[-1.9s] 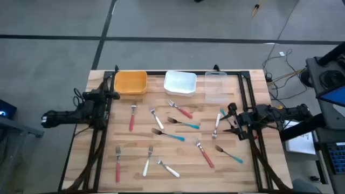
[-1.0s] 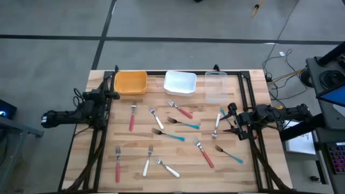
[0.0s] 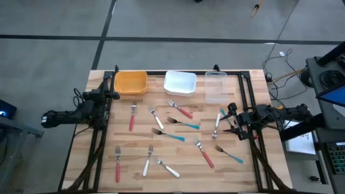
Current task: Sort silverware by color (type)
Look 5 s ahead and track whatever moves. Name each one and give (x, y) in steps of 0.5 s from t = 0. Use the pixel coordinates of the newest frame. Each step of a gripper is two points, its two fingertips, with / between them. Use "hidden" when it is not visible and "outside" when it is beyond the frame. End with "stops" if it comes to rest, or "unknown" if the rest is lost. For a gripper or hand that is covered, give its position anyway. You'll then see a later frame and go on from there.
robot's left gripper: (103, 82)/(106, 82) (103, 82)/(106, 82) (103, 82)/(106, 82) (103, 82)/(106, 82) (103, 82)/(106, 82) (103, 82)/(106, 82) (103, 82)/(106, 82) (110, 82)/(112, 82) (127, 88)/(128, 89) (132, 91)/(132, 93) (137, 92)/(137, 95)
robot's right gripper: (221, 132)/(218, 122) (221, 132)/(218, 122) (221, 132)/(218, 122) (221, 132)/(218, 122) (220, 128)/(217, 120) (216, 122)/(214, 115) (217, 111)/(216, 102) (216, 107)/(215, 99) (207, 106)/(208, 96) (198, 103)/(200, 93) (193, 103)/(195, 94)

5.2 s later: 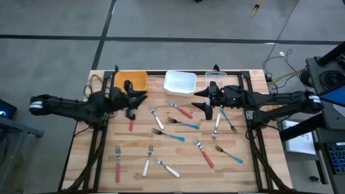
teal-handled fork: (184, 123) (184, 123) (184, 123) (184, 123) (184, 123) (184, 123) (184, 123) (183, 123) (183, 118) (201, 98) (215, 85)
robot's left gripper: (149, 93)/(150, 96) (153, 95)/(154, 98) (143, 94)/(143, 98) (141, 89)/(142, 92) stops
robot's right gripper: (192, 103)/(193, 94) (191, 104)/(193, 95) (187, 99)/(190, 90) (175, 103)/(179, 95) (179, 116)/(183, 108) (180, 125)/(182, 118) (181, 126)/(182, 121) (180, 124)/(180, 123) (178, 117)/(178, 117) (198, 89)/(199, 89) (215, 83)/(216, 83)

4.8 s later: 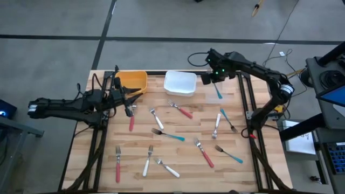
robot's left gripper: (142, 89)/(143, 92) (142, 89)/(143, 92) (142, 89)/(143, 92) (142, 89)/(143, 92) (142, 89)/(143, 93) (143, 91)/(144, 94) (135, 113)/(137, 114) (132, 112)/(134, 112) (130, 111)/(134, 113) (131, 113)/(134, 114) (131, 114)/(132, 115)
robot's right gripper: (212, 82)/(213, 82) (213, 83)/(214, 83) (214, 84)/(215, 83) (214, 85)/(215, 84) (210, 83)/(214, 81) (201, 87)/(202, 85) (198, 94)/(199, 92) stops

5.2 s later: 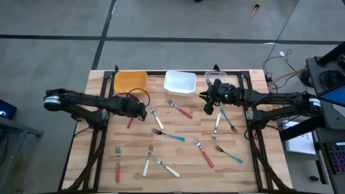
red-handled fork: (134, 114) (161, 115) (172, 124) (182, 126) (190, 127) (190, 124) (191, 124) (191, 124) (194, 118) (195, 106) (191, 97)
robot's left gripper: (136, 111)/(136, 111) (164, 115)/(164, 116) (175, 124)/(175, 124) (185, 127)/(185, 128) (192, 126)/(192, 126) (192, 124)/(192, 124) (193, 123)/(193, 124) (193, 125)/(193, 125) (193, 119)/(192, 121) (185, 104)/(186, 107) (178, 95)/(180, 99)
robot's right gripper: (199, 96)/(199, 94) (193, 103)/(193, 101) (195, 112)/(193, 107) (197, 118)/(194, 110) (198, 123)/(195, 114) (198, 123)/(195, 114) (196, 122)/(193, 114) (192, 118)/(191, 118) (192, 115)/(192, 115) (196, 95)/(197, 95) (191, 88)/(191, 88)

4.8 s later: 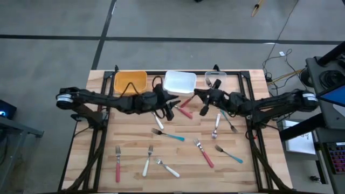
red-handled fork: (192, 98) (188, 97) (184, 97) (182, 97) (174, 93) (145, 78) (133, 74) (126, 74) (127, 76) (129, 78) (130, 81)
robot's left gripper: (179, 96)/(180, 100) (178, 93)/(181, 99) (178, 95)/(182, 100) (181, 98)/(181, 99) (174, 95)/(175, 96) (142, 79)/(142, 80) (127, 75)/(127, 76) (122, 76)/(122, 77) (124, 78)/(125, 79) (127, 80)/(127, 81) (128, 79)/(128, 81)
robot's right gripper: (194, 90)/(194, 89) (186, 89)/(186, 88) (186, 88)/(186, 88) (186, 89)/(186, 88) (186, 89)/(188, 86) (193, 87)/(196, 83) stops

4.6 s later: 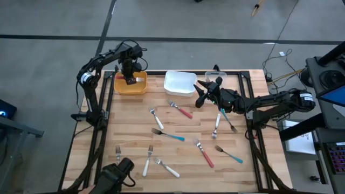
red-handled fork: (130, 79) (130, 82) (130, 85) (129, 88) stops
teal-handled fork: (229, 154) (229, 154) (229, 154) (229, 154) (229, 154) (229, 154) (229, 154) (229, 154) (228, 155) (222, 153) (213, 148)
robot's left gripper: (127, 80)/(127, 81) (127, 79)/(128, 81) (136, 77)/(136, 78) (155, 89)/(155, 90) (159, 98)/(159, 99) (159, 98)/(160, 100) (159, 103)/(159, 105) (160, 108)/(160, 109) stops
robot's right gripper: (194, 84)/(197, 81) (194, 84)/(197, 81) (190, 92)/(193, 88) (191, 105)/(194, 102) (196, 135)/(199, 131) (225, 169)/(227, 165) (229, 157)/(232, 153) (226, 155)/(229, 151) (224, 155)/(224, 153) (224, 153)/(224, 153) (210, 146)/(210, 146)

